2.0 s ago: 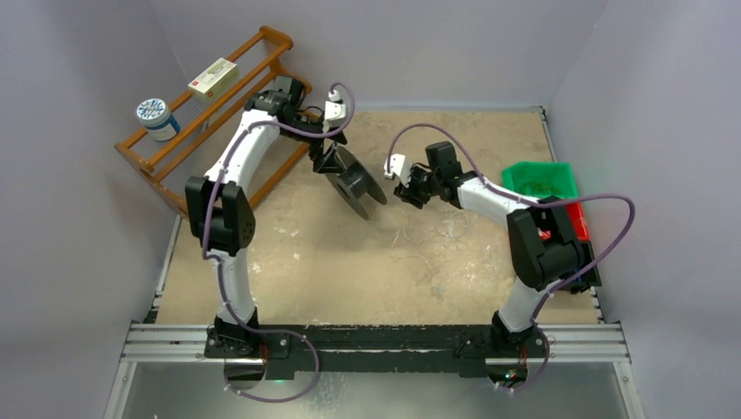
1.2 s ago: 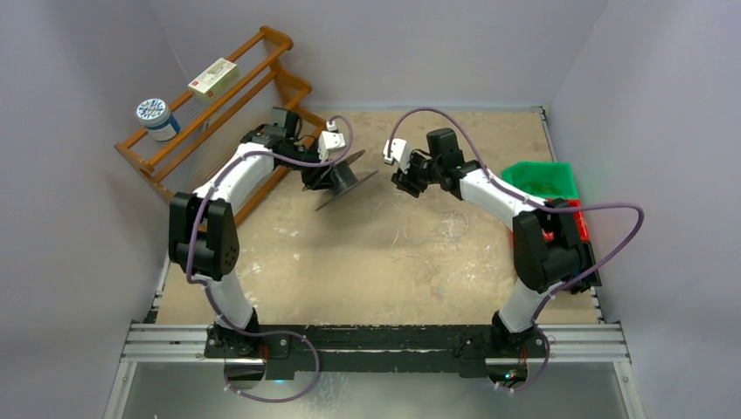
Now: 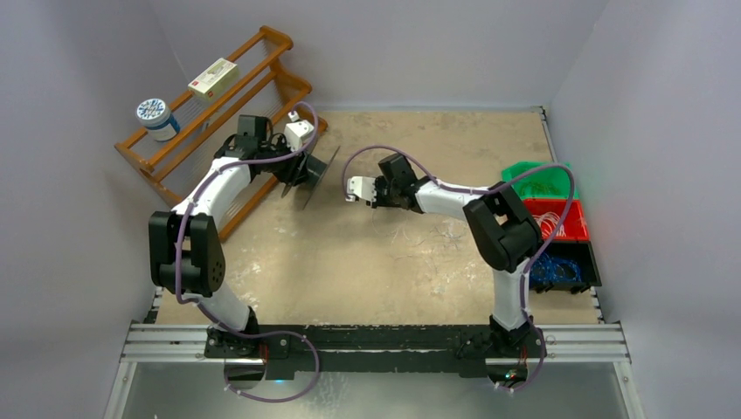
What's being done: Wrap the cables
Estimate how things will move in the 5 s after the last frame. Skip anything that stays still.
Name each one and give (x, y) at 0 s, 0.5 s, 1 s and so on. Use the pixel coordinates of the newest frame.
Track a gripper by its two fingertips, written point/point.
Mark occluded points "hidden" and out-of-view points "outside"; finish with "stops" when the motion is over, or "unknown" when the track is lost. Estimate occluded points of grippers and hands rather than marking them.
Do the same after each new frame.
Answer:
dark grey spool: (310, 172) (310, 174) (317, 185) (338, 189) (339, 188) (343, 195) (353, 205) (355, 208) (356, 206) (357, 210) (358, 216)
thin white cable: (426, 229) (419, 228) (417, 211) (419, 221) stops
robot's left gripper: (303, 170)/(310, 177) (305, 172)/(312, 179) (311, 183)/(316, 191) (330, 183)/(332, 194) (330, 183)/(332, 195) (335, 189)/(337, 200) (348, 203)/(348, 215) (346, 203)/(348, 215) (348, 200)/(350, 212) (350, 206)/(351, 218) (350, 213)/(350, 224)
robot's right gripper: (386, 198)/(386, 190) (373, 189)/(373, 189) (380, 143)/(380, 143) (366, 186)/(366, 186) (369, 187)/(369, 187) (370, 188)/(370, 188) (368, 190)/(368, 190) (369, 188)/(369, 188) (371, 183)/(371, 183) stops

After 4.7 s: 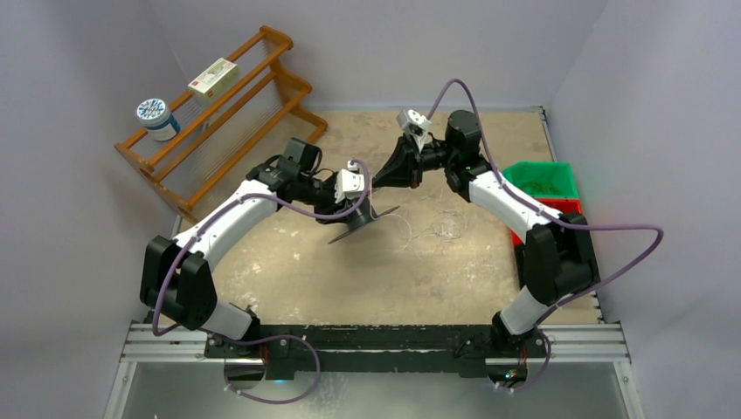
dark grey spool: (358, 212) (359, 219) (361, 216) (367, 218) (371, 219) (372, 213) (372, 211) (372, 213) (382, 205) (391, 201) (394, 206)
robot's left gripper: (350, 208)/(351, 220) (351, 215)/(351, 226) (353, 209)/(354, 220) (360, 213)/(361, 223) (363, 215)/(364, 226) (364, 208)/(366, 218) (364, 206)/(366, 216) (362, 208)/(363, 219) (348, 182)/(355, 202) (346, 157)/(358, 188) (390, 160)/(398, 189)
robot's right gripper: (371, 182)/(371, 182) (370, 181)/(370, 181) (370, 186)/(370, 186) (370, 183)/(370, 183) (370, 182)/(370, 182) (366, 188)/(362, 173) (378, 185)/(375, 165) (384, 181)/(383, 178) (389, 181)/(389, 181) (397, 175)/(397, 175) (397, 185)/(397, 185)

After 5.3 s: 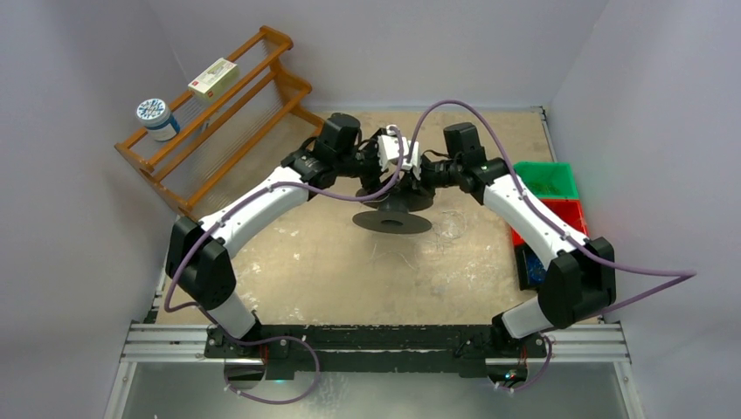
dark grey spool: (394, 209) (396, 208) (396, 209) (396, 210) (398, 210) (394, 204) (360, 177) (329, 149) (323, 146) (321, 148) (325, 160)
thin white cable: (421, 229) (421, 229) (421, 229) (421, 229) (421, 229) (421, 227) (417, 219) (405, 218) (405, 217) (408, 214) (417, 205)
robot's left gripper: (395, 163)/(401, 189) (383, 167)/(388, 194) (394, 180)/(397, 204) (400, 180)/(403, 197) (401, 188)/(402, 194) (400, 191)/(401, 192) (355, 156)/(356, 157) (317, 132)/(319, 132) (307, 128)/(308, 128) (304, 131)/(306, 131) (313, 142)/(315, 142)
robot's right gripper: (396, 187)/(397, 187) (401, 186)/(401, 186) (401, 187)/(401, 187) (402, 187)/(402, 187) (404, 186)/(404, 186) (407, 186)/(407, 180) (417, 156)/(426, 134) (354, 217)/(356, 195) (346, 224)/(351, 206) (347, 215)/(347, 215) (384, 169)/(384, 169)

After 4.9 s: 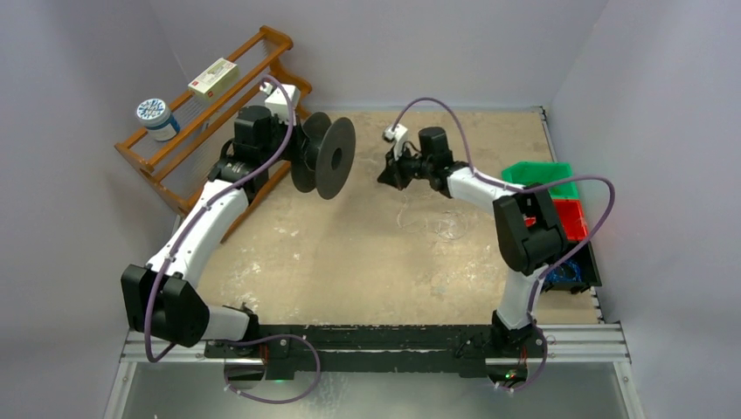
dark grey spool: (323, 155) (332, 179) (334, 185) (334, 179) (328, 168) (322, 148) (318, 128) (332, 146) (335, 173) stops
thin white cable: (417, 205) (418, 207) (416, 208) (411, 209) (407, 213) (393, 210) (388, 204) (414, 208) (394, 173) (391, 174) (391, 184)
robot's left gripper: (309, 139)/(310, 139) (319, 156)/(320, 156) (325, 162)/(326, 163) (329, 159)/(330, 160) (320, 155)/(321, 155) (305, 138)/(306, 138) (298, 119)/(299, 119) (314, 129)/(315, 129) (318, 153)/(319, 154) (321, 158)/(323, 158) (325, 158)/(326, 159)
robot's right gripper: (377, 180)/(377, 180) (381, 163)/(381, 163) (367, 163)/(367, 163) (352, 177)/(352, 177) (339, 213)/(338, 211) (342, 226)/(341, 225) (352, 233)/(352, 233) (382, 194)/(382, 194) (396, 150)/(396, 150) (379, 146)/(379, 146) (357, 169)/(357, 169)

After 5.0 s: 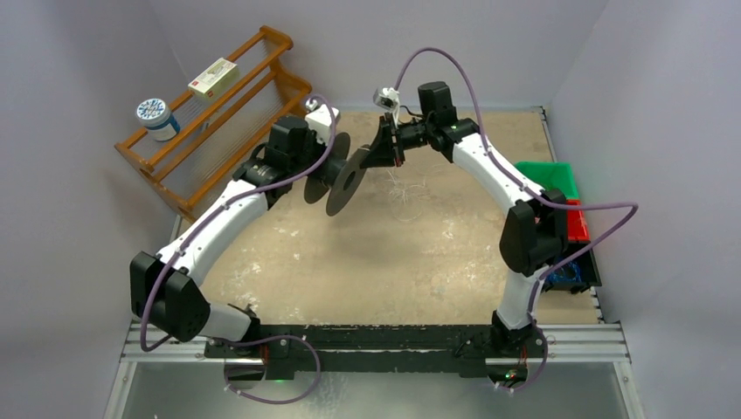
dark grey spool: (337, 174) (325, 174) (309, 136) (314, 145) (316, 159) (322, 182) (332, 179) (327, 157) (307, 129) (303, 122) (321, 148)
thin white cable: (391, 183) (386, 198) (349, 196) (373, 198) (386, 192) (384, 184) (378, 190) (373, 209) (355, 207) (351, 199) (370, 195)
robot's left gripper: (325, 158)/(326, 159) (323, 161)/(324, 161) (290, 131)/(291, 130) (279, 116)/(280, 115) (296, 147)/(297, 147) (312, 170)/(313, 171) (321, 167)/(322, 167) (313, 150)/(315, 151) (277, 112)/(278, 112) (276, 112)/(277, 112) (296, 141)/(297, 141)
robot's right gripper: (358, 166)/(358, 166) (334, 211)/(334, 211) (337, 241)/(337, 241) (355, 230)/(355, 230) (380, 177)/(380, 177) (377, 169)/(377, 169) (360, 165)/(360, 165) (339, 197)/(339, 197) (348, 224)/(348, 224) (372, 196)/(372, 196) (389, 176)/(389, 176)

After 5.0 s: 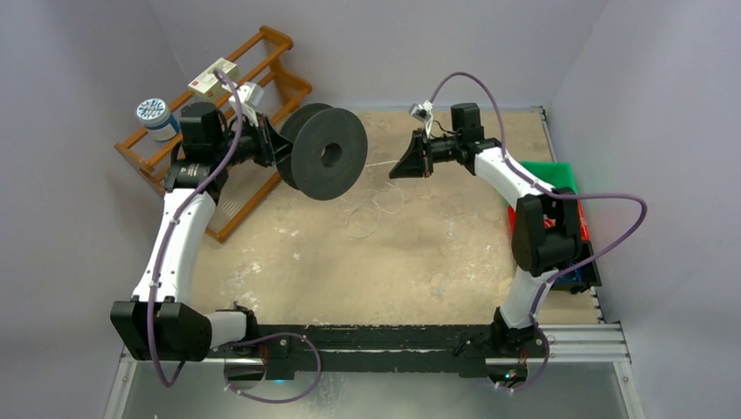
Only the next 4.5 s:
dark grey spool: (322, 150) (340, 166) (348, 159) (343, 159) (340, 156) (330, 143) (310, 128) (302, 120) (318, 149) (335, 181)
thin white cable: (370, 194) (379, 183) (391, 183) (389, 193) (396, 217) (393, 223) (382, 225) (388, 218) (393, 216) (399, 214)
robot's left gripper: (297, 145)/(298, 145) (312, 166)/(313, 167) (326, 163)/(327, 164) (314, 171)/(315, 171) (321, 169)/(322, 169) (316, 160)/(317, 160) (299, 149)/(300, 148) (290, 142)/(290, 142) (296, 165)/(297, 166) (311, 188)/(311, 189)
robot's right gripper: (390, 174)/(390, 174) (395, 149)/(395, 149) (383, 152)/(383, 152) (361, 188)/(361, 188) (357, 195)/(357, 195) (331, 196)/(331, 196) (332, 221)/(332, 221) (363, 192)/(363, 192) (376, 176)/(376, 176) (385, 157)/(385, 157)

